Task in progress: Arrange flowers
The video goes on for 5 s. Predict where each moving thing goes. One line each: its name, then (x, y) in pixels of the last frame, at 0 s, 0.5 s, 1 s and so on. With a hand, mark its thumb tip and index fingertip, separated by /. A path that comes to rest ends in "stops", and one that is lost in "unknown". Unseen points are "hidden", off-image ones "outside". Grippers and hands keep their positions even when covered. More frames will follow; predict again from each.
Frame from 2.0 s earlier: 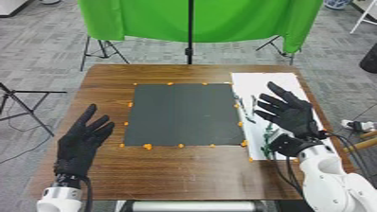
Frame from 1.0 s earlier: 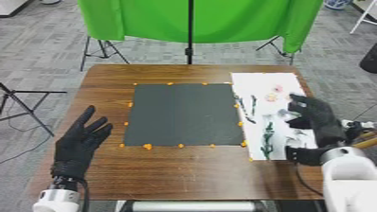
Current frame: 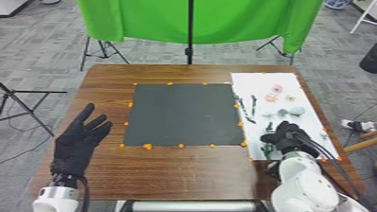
green leafy sprig: (268, 141) hidden hidden hidden hidden hidden hidden hidden (157, 132) stops
left black-gloved robot hand: (111, 124)/(105, 117) (108, 124)/(102, 117) (106, 125)/(100, 118) (106, 119)/(100, 111) (106, 113)/(100, 105) (105, 107)/(100, 98) (102, 110)/(96, 102) (99, 114)/(92, 106) (96, 118)/(90, 111) (97, 124)/(90, 117) (97, 124)/(90, 117)
right black-gloved robot hand: (261, 138)/(276, 131) (258, 140)/(269, 133) (256, 143)/(262, 135) (219, 139)/(224, 132) (181, 135)/(186, 128) (144, 131)/(147, 125) (147, 120)/(153, 112) (149, 109)/(158, 100) (171, 97)/(183, 87) (255, 89)/(272, 85) (292, 124)/(308, 117)

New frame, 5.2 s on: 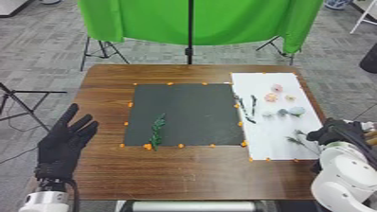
thin branched sprig with buds: (309, 143) (308, 143) (270, 134) (232, 124) (199, 119) (186, 129) (181, 130) stops
left black-gloved robot hand: (97, 124)/(90, 117) (97, 123)/(91, 116) (97, 123)/(91, 116) (97, 123)/(91, 116) (98, 123)/(91, 116) (100, 121)/(94, 113) (103, 119)/(96, 112) (106, 118)/(98, 110) (104, 119)/(98, 112) (103, 121)/(96, 114) (104, 122)/(98, 115)
right black-gloved robot hand: (307, 138)/(323, 130) (307, 145)/(315, 140) (269, 134)/(275, 129) (230, 123)/(236, 118) (197, 116)/(202, 112) (185, 126)/(190, 122) (179, 128)/(184, 124) (176, 128)/(180, 123) (188, 108)/(196, 101) (204, 84)/(217, 75) (240, 94)/(255, 90)

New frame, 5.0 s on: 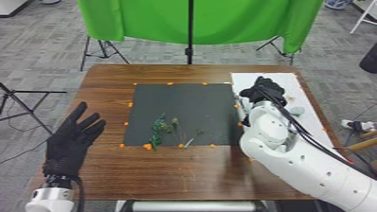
dark green forked stem: (247, 109) (247, 109) (247, 109) hidden (230, 107) (214, 125) (209, 129) stops
right black-gloved robot hand: (240, 94)/(255, 90) (240, 109)/(249, 104) (238, 109)/(243, 106) (240, 108)/(244, 105) (228, 101)/(232, 97) (210, 120)/(214, 115) (206, 125)/(212, 118) (206, 124)/(213, 116) (208, 118)/(218, 108) (233, 100)/(240, 88) (256, 113)/(260, 101)

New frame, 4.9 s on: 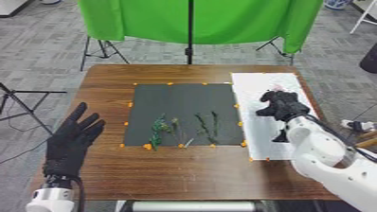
white flat-petalled flower: (256, 113) (256, 113) hidden hidden hidden hidden hidden (141, 140) stops
left black-gloved robot hand: (104, 122)/(98, 115) (104, 122)/(98, 114) (100, 121)/(94, 114) (99, 120)/(94, 116) (97, 115)/(93, 107) (95, 109)/(92, 96) (92, 114)/(87, 103) (89, 123)/(82, 115) (88, 126)/(81, 119) (90, 125)/(83, 118) (92, 124)/(85, 118)
right black-gloved robot hand: (257, 113)/(261, 100) (254, 115)/(257, 107) (236, 108)/(239, 101) (160, 106)/(159, 99) (137, 112)/(135, 105) (130, 120)/(128, 113) (148, 109)/(149, 100) (172, 94)/(176, 81) (205, 96)/(211, 83) (245, 109)/(251, 100) (278, 120)/(283, 113)

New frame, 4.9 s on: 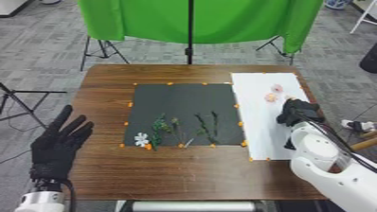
left black-gloved robot hand: (92, 124)/(84, 118) (92, 124)/(84, 118) (93, 122)/(86, 115) (98, 116)/(92, 109) (102, 109)/(95, 101) (104, 105)/(97, 97) (102, 115)/(95, 108) (100, 125)/(93, 118) stops
right black-gloved robot hand: (277, 120)/(283, 113) (265, 114)/(268, 108) (215, 100)/(217, 94) (168, 92)/(169, 87) (163, 102)/(163, 97) (169, 109)/(169, 102) (220, 98)/(225, 89) (272, 87)/(281, 75) (289, 116)/(296, 108) (287, 112)/(292, 107) (216, 104)/(220, 99)

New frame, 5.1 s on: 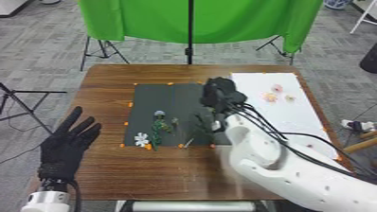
peach-pink flower: (271, 98) (271, 98) (271, 98) (271, 98) (271, 98) hidden hidden hidden hidden hidden (196, 111)
left black-gloved robot hand: (100, 125)/(93, 119) (103, 124)/(96, 117) (105, 120)/(98, 113) (105, 120)/(98, 113) (105, 122)/(98, 115) (102, 125)/(95, 118) stops
right black-gloved robot hand: (201, 102)/(205, 97) (163, 109)/(163, 103) (161, 118)/(160, 111) (163, 119)/(160, 111) (161, 117)/(161, 105) (213, 86)/(218, 77) (243, 82)/(250, 75) (259, 96)/(266, 90) (245, 103)/(250, 97) (222, 107)/(226, 101) (200, 112)/(202, 105)

